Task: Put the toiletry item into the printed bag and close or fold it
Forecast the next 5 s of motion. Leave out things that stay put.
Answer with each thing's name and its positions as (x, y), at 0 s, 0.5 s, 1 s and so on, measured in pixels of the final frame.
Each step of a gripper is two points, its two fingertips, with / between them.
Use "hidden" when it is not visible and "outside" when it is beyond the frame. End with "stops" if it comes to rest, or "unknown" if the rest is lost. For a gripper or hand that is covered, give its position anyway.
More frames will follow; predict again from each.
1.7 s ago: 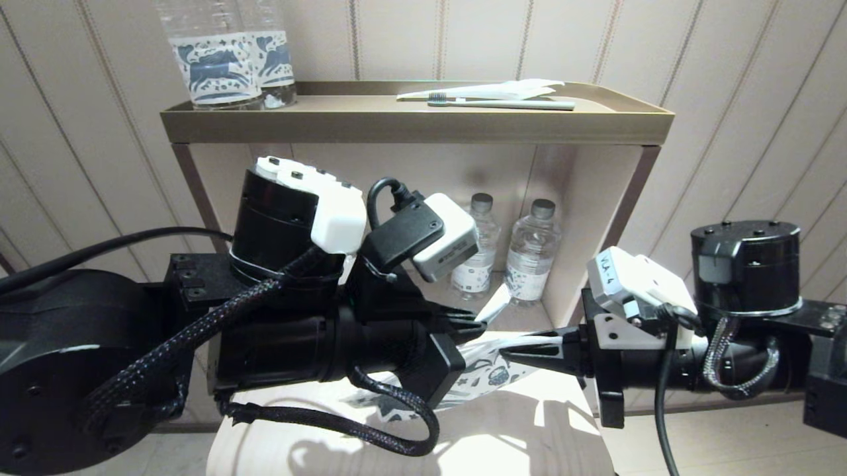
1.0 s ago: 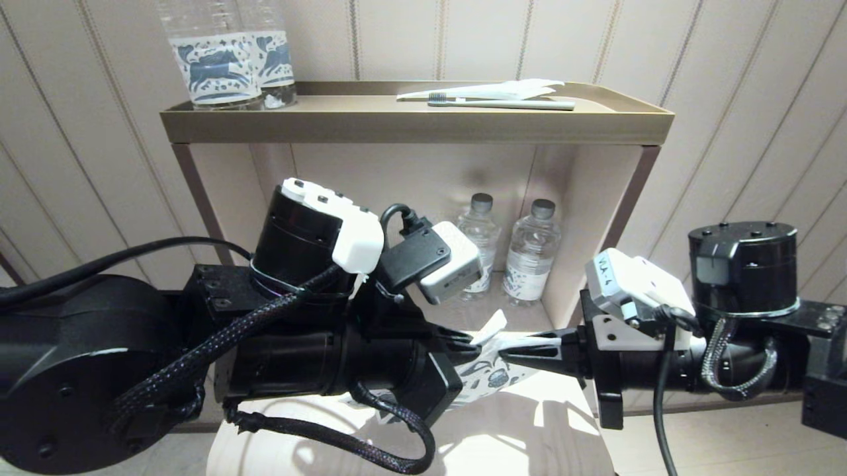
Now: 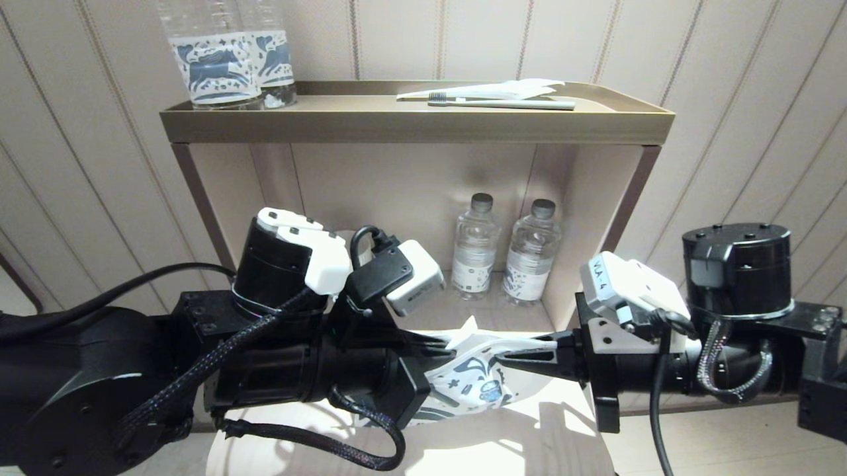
white bag with blue horse print: (463, 374) (457, 370) (451, 367) (450, 370) (462, 354) (477, 329) (484, 334) (490, 355) (492, 357) (492, 339) (481, 342)
robot's left gripper: (456, 352)/(457, 354) (452, 356)/(453, 357) (439, 332)/(466, 371) (385, 283)/(432, 345) (304, 301)/(330, 349) (337, 339)/(338, 341) (341, 336)/(354, 365) (355, 341)/(379, 409) (352, 333)/(383, 416) (322, 305)/(357, 388) (343, 325)/(376, 418)
robot's right gripper: (496, 357)/(496, 353) (498, 355)/(498, 352) (498, 356)/(498, 352) (499, 348)/(499, 345) (514, 323)/(514, 320) (547, 296)/(547, 293) (548, 295)/(548, 292) (543, 306)/(543, 303) (544, 306)/(544, 302) (551, 299)/(551, 296) (544, 296)/(545, 293)

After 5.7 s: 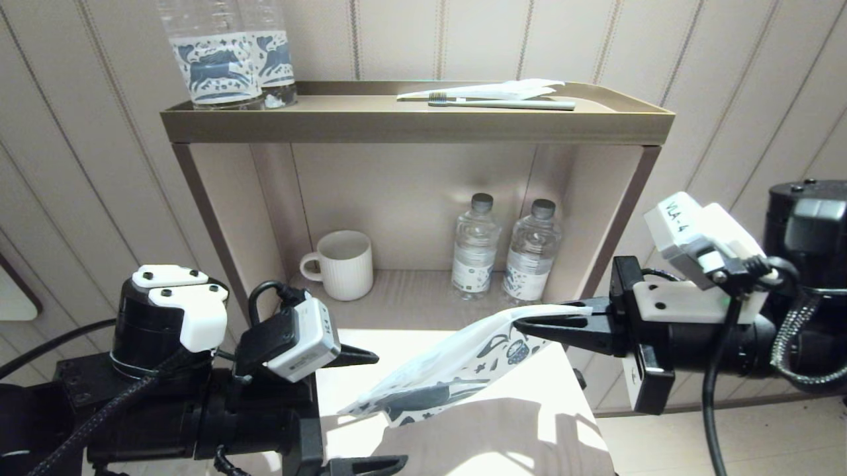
white bag with blue horse print: (457, 362) (454, 359) (453, 362) (456, 365) (460, 368) (454, 362) (464, 359) (475, 373) (479, 376) (501, 376) (516, 348)
robot's left gripper: (379, 359)/(411, 459) (384, 367)/(416, 465) (389, 370)/(421, 469) (398, 391)/(414, 438) (405, 409)/(406, 412) (402, 390)/(404, 393) (402, 395)/(403, 398) (408, 403)/(409, 406) (408, 390)/(409, 393) (413, 382)/(414, 386) (421, 359)/(422, 363)
robot's right gripper: (515, 321)/(515, 318) (512, 317)/(512, 314) (510, 320)/(510, 316) (510, 321)/(510, 317) (509, 320)/(509, 317) (507, 323)/(507, 320) (501, 334)/(510, 293) (505, 320)/(522, 255) (503, 327)/(522, 252) (504, 317)/(524, 251) (526, 278)/(527, 274)

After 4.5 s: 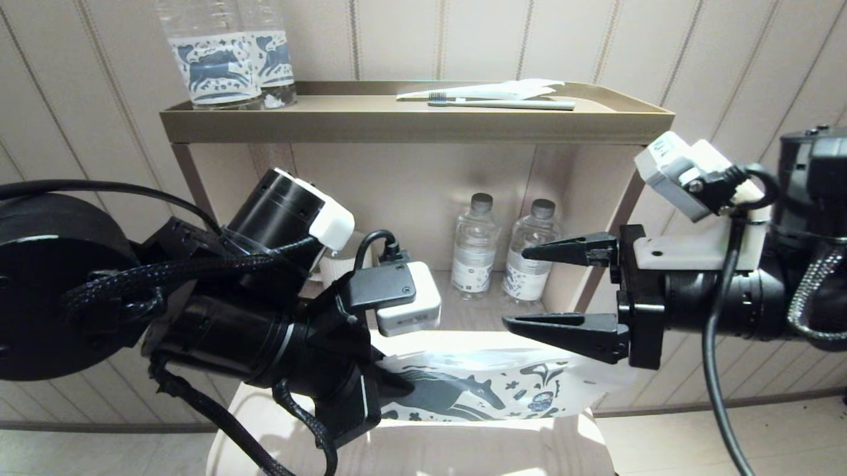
white bag with blue horse print: (500, 378) (515, 350) (549, 380) (586, 385) (615, 383) (605, 383) (590, 373) (579, 370) stops
robot's left gripper: (412, 383)/(413, 387) (421, 360)/(422, 363) (443, 374)/(444, 377) (480, 371)/(481, 374) (503, 377)/(505, 381) (493, 380)/(494, 383) (477, 368)/(479, 371) (469, 350)/(470, 353) stops
robot's right gripper: (503, 319)/(524, 251) (524, 279)/(526, 273) (539, 271)/(540, 269) (522, 294)/(522, 292) (514, 303)/(514, 299) (518, 320)/(523, 281) (576, 372)/(568, 302) (594, 391)/(587, 310) (586, 388)/(585, 308) (585, 384)/(585, 305) (579, 376)/(584, 299)

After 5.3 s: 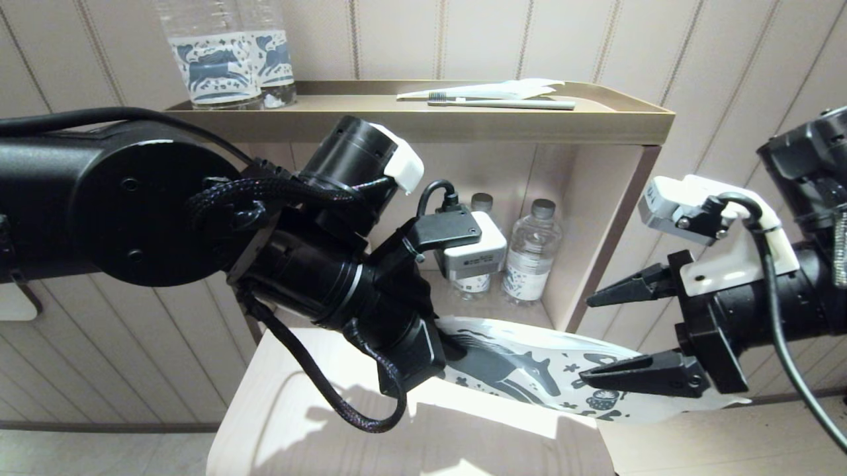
white bag with blue horse print: (576, 372) (571, 365) (569, 362) (561, 355) (541, 340) (536, 343) (535, 344) (532, 323) (532, 305) (531, 294) (522, 281)
robot's left gripper: (464, 347)/(465, 350) (462, 345)/(464, 348) (461, 345)/(462, 348) (457, 339)/(458, 342) (455, 331)/(456, 333) (447, 320)/(460, 352) (429, 311)/(454, 373) (437, 297)/(473, 363) (434, 299)/(475, 368) (429, 301)/(483, 352) (428, 282)/(484, 328)
robot's right gripper: (581, 374)/(588, 298) (598, 369)/(605, 294) (600, 366)/(608, 291) (609, 353)/(614, 297) (612, 328)/(613, 325) (608, 328)/(608, 325) (610, 316)/(610, 313) (615, 289)/(615, 286) (613, 275)/(614, 273) (613, 263)/(613, 261) (597, 253)/(598, 252)

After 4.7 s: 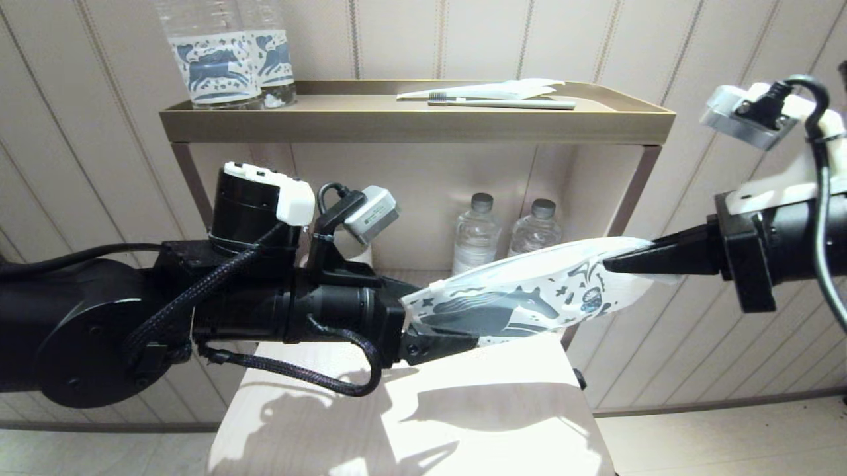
white bag with blue horse print: (527, 290) (521, 280) (521, 282) (522, 282) (524, 283) (524, 295) (525, 304) (527, 303) (542, 319) (573, 357) (593, 367)
robot's left gripper: (427, 293)/(482, 339) (429, 282)/(485, 331) (436, 288)/(490, 338) (441, 291)/(496, 342) (442, 293)/(497, 343) (466, 310)/(487, 329) (473, 327)/(475, 328) (472, 324)/(474, 326) (477, 341)/(479, 342) (523, 369)/(525, 371) (542, 380)/(544, 382)
robot's right gripper: (605, 260)/(606, 258) (595, 254)/(596, 252) (594, 255)/(595, 253) (595, 254)/(596, 252) (595, 253)/(596, 252) (595, 254)/(596, 253) (597, 252)/(598, 250) (594, 263)/(595, 261) (581, 265)/(595, 238) (574, 284)/(583, 244) (586, 300)/(581, 251)

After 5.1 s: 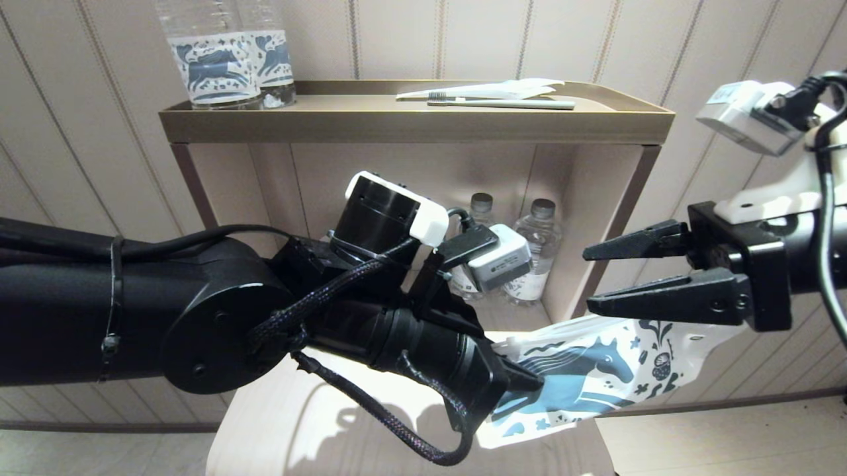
white bag with blue horse print: (598, 370) (604, 369) (601, 371) (593, 373) (584, 376) (579, 388) (574, 400) (569, 403) (581, 409) stops
robot's left gripper: (543, 378)/(545, 381) (543, 378)/(545, 380) (546, 383)/(548, 386) (549, 382)/(550, 384) (555, 387)/(557, 390) (547, 409)/(549, 412) (546, 409)/(548, 412) (548, 416)/(549, 419) (550, 438)/(551, 441) (550, 455)/(551, 459) (556, 448)/(558, 452)
robot's right gripper: (589, 300)/(584, 250) (590, 283)/(587, 263) (555, 319)/(555, 317) (545, 362)/(538, 322) (532, 378)/(524, 314) (527, 377)/(519, 303) (537, 417)/(516, 323) (548, 439)/(514, 331) (587, 457)/(527, 329) (599, 472)/(528, 334) (585, 472)/(517, 338)

